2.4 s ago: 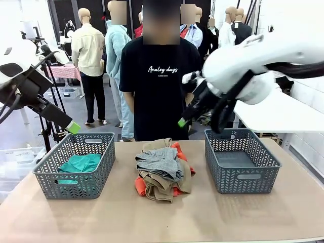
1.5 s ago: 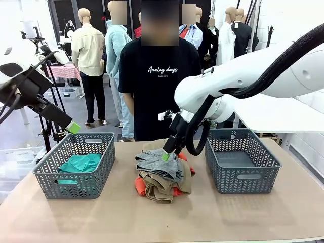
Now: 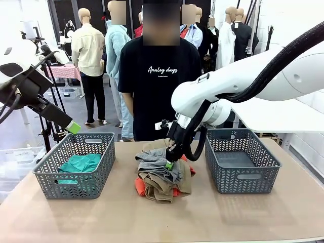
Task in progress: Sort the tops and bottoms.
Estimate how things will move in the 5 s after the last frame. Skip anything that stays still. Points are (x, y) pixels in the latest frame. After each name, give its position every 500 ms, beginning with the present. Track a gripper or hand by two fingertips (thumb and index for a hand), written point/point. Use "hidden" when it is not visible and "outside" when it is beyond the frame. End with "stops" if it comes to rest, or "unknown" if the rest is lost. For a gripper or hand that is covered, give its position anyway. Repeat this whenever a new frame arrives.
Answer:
gray garment: (159, 165) (160, 152) (161, 125) (161, 107) stops
hand on the left: outside outside outside outside outside outside outside outside (120, 133)/(116, 137) (93, 109)/(90, 114) (88, 113)/(83, 123)
robot's right gripper: (169, 168)/(167, 168) (169, 142)/(168, 142) (170, 114)/(169, 114) (167, 92)/(166, 92) stops

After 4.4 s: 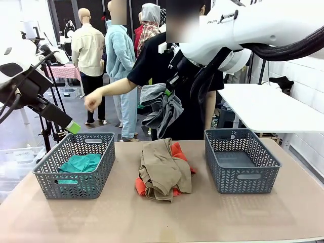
gray garment: (161, 109) (161, 109) (161, 109) (161, 109) (161, 109) (147, 107) (112, 107) (86, 123) (72, 148) (75, 154) (78, 159)
hand on the left: (94, 108)/(92, 112) (89, 112)/(83, 122) (87, 115)/(80, 127) (87, 114)/(82, 126) (88, 111)/(83, 123) (87, 109)/(82, 121) (85, 108)/(79, 119) outside outside outside outside
robot's left gripper: (76, 130)/(60, 118) (76, 130)/(60, 118) (76, 130)/(60, 118) (73, 128)/(56, 116) (48, 119)/(30, 110) (35, 113)/(16, 105) (38, 116)/(19, 107) stops
robot's right gripper: (168, 94)/(167, 95) (168, 94)/(167, 95) (168, 94)/(167, 95) (168, 94)/(167, 95) (168, 94)/(167, 95) (158, 93)/(157, 94) (117, 89)/(116, 90) (87, 110)/(87, 110) (80, 130)/(80, 130) (84, 138)/(84, 139) (84, 138)/(82, 141)

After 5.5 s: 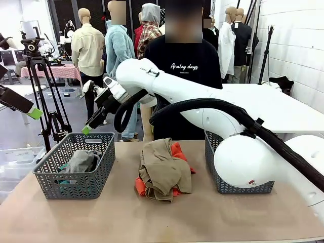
robot's right gripper: (89, 125)/(85, 131) (93, 114)/(88, 121) (90, 117)/(85, 123) (90, 117)/(85, 123) (90, 117)/(85, 123) (90, 117)/(85, 123) (103, 99)/(97, 104) (142, 76)/(133, 78) (164, 60)/(152, 59) (166, 60)/(153, 58) (189, 75)/(179, 74)

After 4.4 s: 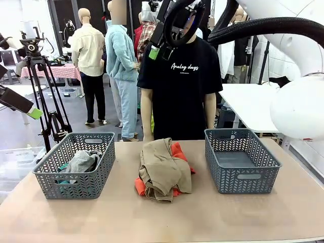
robot's left gripper: (38, 116)/(19, 107) (38, 116)/(19, 107) (38, 116)/(19, 107) (39, 116)/(19, 107) (39, 116)/(19, 107) (39, 116)/(19, 107) (39, 116)/(19, 107) (39, 116)/(19, 107) (39, 116)/(20, 107) (89, 124)/(70, 112) (121, 148)/(101, 136)
robot's right gripper: (166, 60)/(153, 58) (180, 73)/(169, 72) (221, 70)/(210, 66) (254, 81)/(234, 76) (276, 111)/(248, 106) (266, 105)/(240, 105) (266, 112)/(250, 120) (293, 123)/(274, 131) (293, 118)/(274, 127) stops

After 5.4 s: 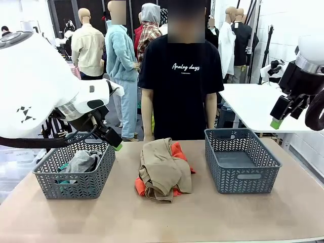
khaki trousers: (164, 171) (164, 171) (164, 171) (164, 171) (164, 171) (164, 171) (164, 171) (164, 172) (164, 172) (164, 169) (161, 163)
robot's left gripper: (119, 148)/(99, 136) (138, 152)/(117, 143) (148, 155)/(127, 146) (164, 168)/(142, 161) (163, 161)/(140, 158) (158, 161)/(136, 161) (159, 163)/(137, 164) (161, 168)/(145, 170) (157, 169)/(152, 169) (158, 158)/(156, 158) (162, 125)/(160, 125)

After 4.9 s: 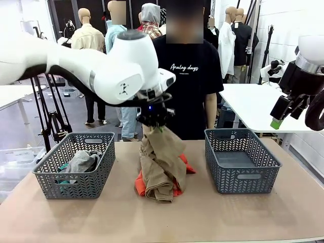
khaki trousers: (161, 163) (160, 161) (160, 150) (159, 146) stops
hand on the left: outside outside outside outside outside outside outside outside outside (120, 138)/(114, 141) (80, 111)/(77, 114)
robot's left gripper: (162, 131)/(160, 131) (162, 127)/(160, 128) (161, 111)/(159, 111) (161, 100)/(158, 100) stops

